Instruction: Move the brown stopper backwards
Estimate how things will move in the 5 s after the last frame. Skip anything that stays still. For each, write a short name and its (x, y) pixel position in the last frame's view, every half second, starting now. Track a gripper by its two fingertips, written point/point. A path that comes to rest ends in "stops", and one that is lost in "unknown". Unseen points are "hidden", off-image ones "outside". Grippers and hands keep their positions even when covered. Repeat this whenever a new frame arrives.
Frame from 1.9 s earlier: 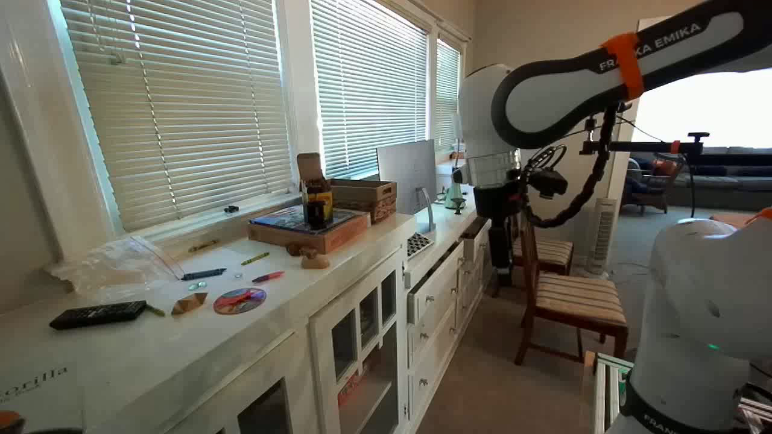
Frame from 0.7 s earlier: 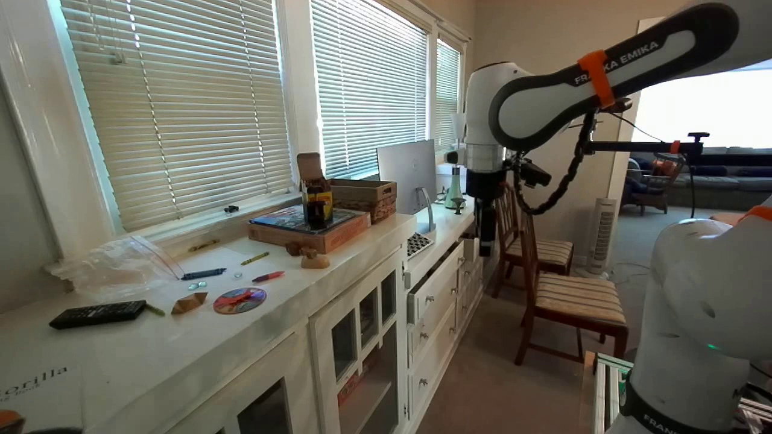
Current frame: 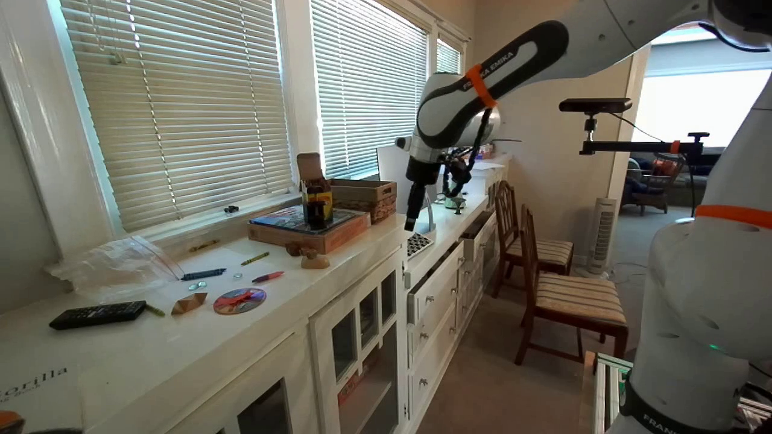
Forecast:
gripper: (411, 216)/(409, 230) (379, 220)/(369, 233) (351, 228)/(337, 241) (346, 231)/(332, 244) (338, 226)/(323, 239) (341, 230)/(324, 245) (329, 234)/(308, 248) (326, 242)/(304, 255) (318, 244)/(300, 254) (315, 245)/(299, 254) (316, 248)/(306, 254)

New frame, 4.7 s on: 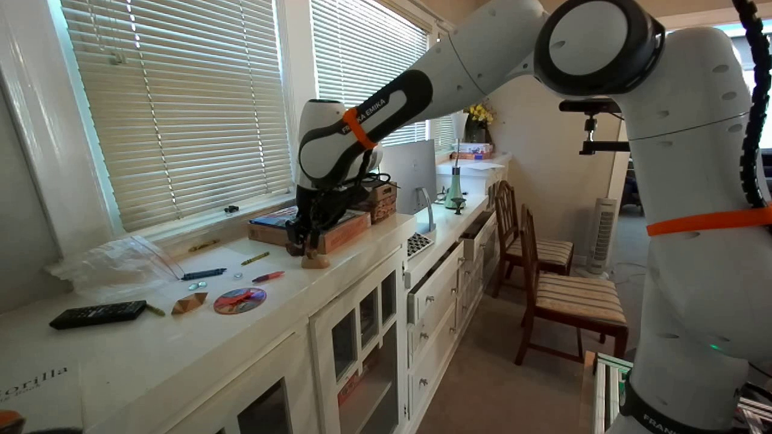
small brown stopper: (309, 252) (305, 247) (301, 242) (292, 240) (265, 248) (242, 255) (239, 258) (237, 262) stops
gripper: (314, 246)/(301, 254) (320, 248)/(309, 255) (317, 250)/(311, 254) (297, 236)/(291, 239) (268, 243)/(262, 247) (245, 258)/(239, 262) (235, 263)/(231, 267) (242, 261)/(238, 266) (246, 263)/(242, 268) (243, 265)/(239, 269) (242, 265)/(237, 272)

